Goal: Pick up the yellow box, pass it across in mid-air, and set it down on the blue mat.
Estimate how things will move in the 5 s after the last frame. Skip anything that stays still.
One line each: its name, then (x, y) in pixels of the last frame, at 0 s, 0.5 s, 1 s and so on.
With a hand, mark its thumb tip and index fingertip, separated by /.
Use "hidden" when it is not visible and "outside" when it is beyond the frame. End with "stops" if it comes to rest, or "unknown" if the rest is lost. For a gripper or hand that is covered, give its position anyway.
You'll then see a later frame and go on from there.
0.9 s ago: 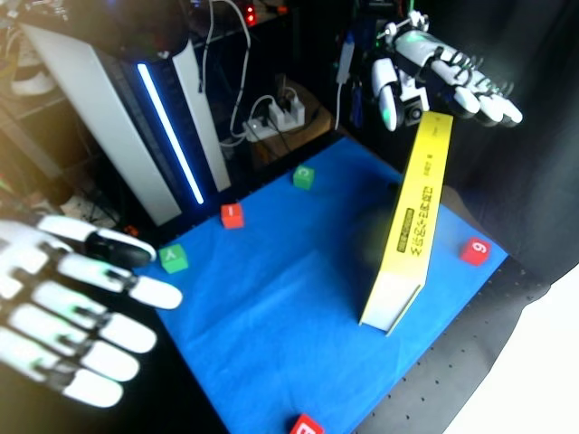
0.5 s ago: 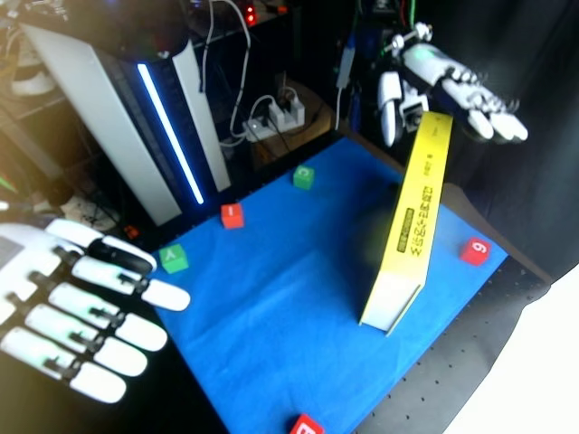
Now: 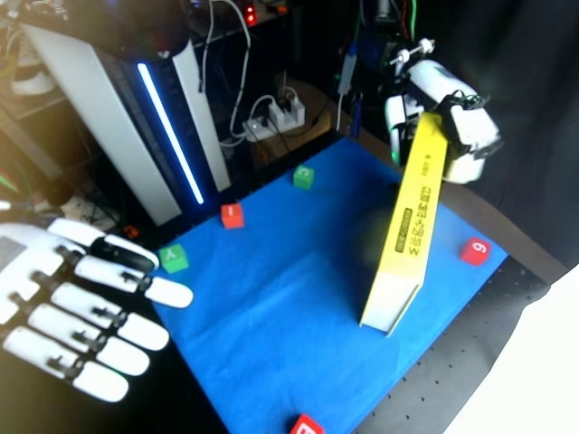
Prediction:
yellow box: (404, 229) (401, 222) (348, 228) (318, 224) (308, 220) (311, 218) (315, 270) (288, 275) (261, 281) (233, 286) (233, 290)
left robot hand: (155, 264)/(189, 298) (155, 266)/(186, 304) (177, 239)/(215, 248) (216, 237)/(274, 242) (237, 244)/(317, 257) (226, 244)/(296, 256) (222, 255)/(283, 277) (199, 262)/(255, 304) (176, 269)/(228, 331) (154, 277)/(200, 358) (168, 268)/(208, 336)
right robot hand: (397, 163)/(463, 157) (387, 160)/(438, 152) (359, 146)/(400, 166) (341, 132)/(372, 164) (331, 125)/(356, 158) (329, 119)/(356, 152) (331, 149)/(408, 140) (350, 140)/(437, 121) (369, 130)/(466, 102) (388, 120)/(495, 82) (391, 121)/(495, 83)

